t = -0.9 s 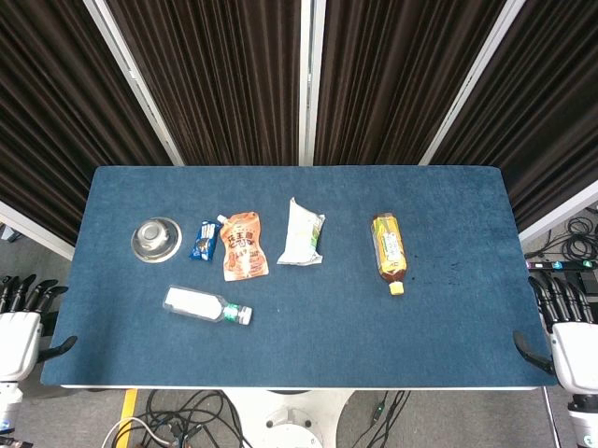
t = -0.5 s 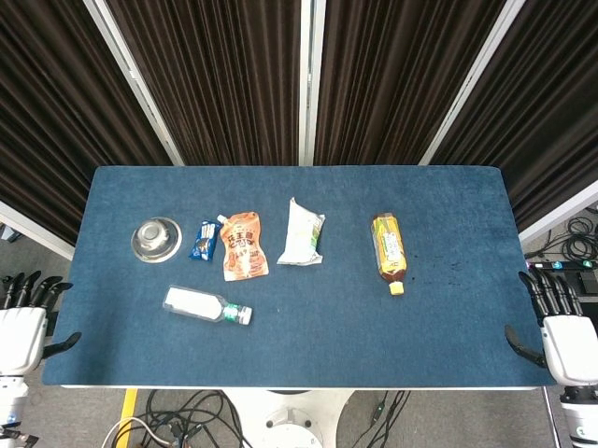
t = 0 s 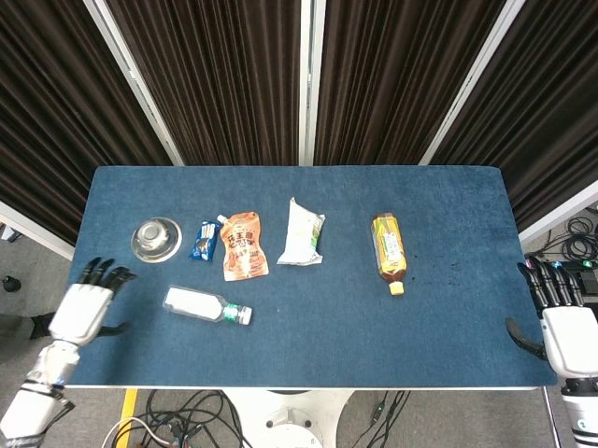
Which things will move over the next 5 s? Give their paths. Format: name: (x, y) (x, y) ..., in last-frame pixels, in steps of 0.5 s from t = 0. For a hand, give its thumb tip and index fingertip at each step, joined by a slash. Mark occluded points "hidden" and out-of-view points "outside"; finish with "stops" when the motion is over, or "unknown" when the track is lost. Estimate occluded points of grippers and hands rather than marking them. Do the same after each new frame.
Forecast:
clear plastic bottle with white and green label: (205, 305) (205, 305) (209, 303) (236, 301) (269, 304) (277, 305) stops
white bottle cap: (245, 315) (245, 315) (250, 305) (276, 293) (309, 297) (317, 299) stops
left robot hand: (128, 326)/(136, 275) (164, 325)/(175, 281) (192, 321)/(201, 284) (223, 319)/(225, 285) (260, 324)/(260, 286) (268, 324)/(268, 285) stops
right robot hand: (507, 319)/(519, 264) (508, 318)/(520, 264) (502, 316)/(512, 262) (453, 326)/(447, 270) (375, 338)/(352, 281) (346, 334)/(320, 280) (337, 342)/(310, 288) (337, 339)/(310, 286) (340, 338)/(316, 284) (340, 342)/(313, 289) (342, 339)/(317, 286)

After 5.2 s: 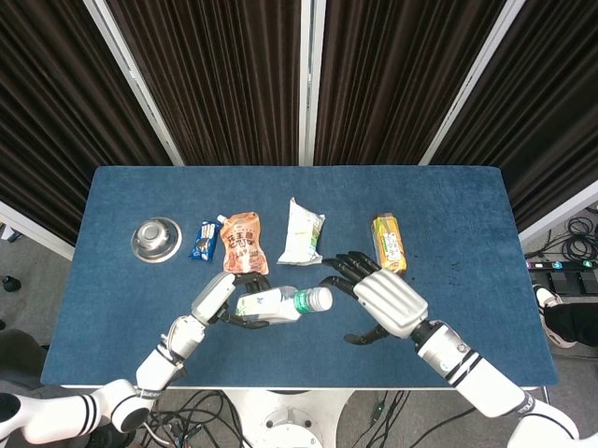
clear plastic bottle with white and green label: (278, 304) (278, 303) (278, 303) (281, 303) (282, 303) (282, 303) (281, 303) (274, 302) (256, 301) (231, 301) (232, 300)
white bottle cap: (320, 299) (321, 297) (320, 296) (323, 297) (325, 297) (325, 297) (325, 297) (339, 291) (361, 286) (379, 292) (368, 299)
left robot hand: (268, 323)/(269, 286) (269, 322)/(269, 285) (269, 323)/(269, 285) (271, 324)/(272, 286) (273, 323)/(274, 286) (273, 323)/(274, 286) (271, 323)/(272, 284) (263, 320)/(263, 283) (242, 318)/(245, 283) (213, 317)/(221, 283) (195, 310)/(206, 266)
right robot hand: (344, 337)/(320, 284) (341, 343)/(315, 290) (344, 332)/(320, 280) (341, 319)/(321, 274) (332, 313)/(318, 280) (331, 309)/(320, 282) (331, 309)/(323, 283) (344, 304)/(337, 277) (365, 299)/(359, 274) (382, 304)/(377, 280) (372, 310)/(364, 289)

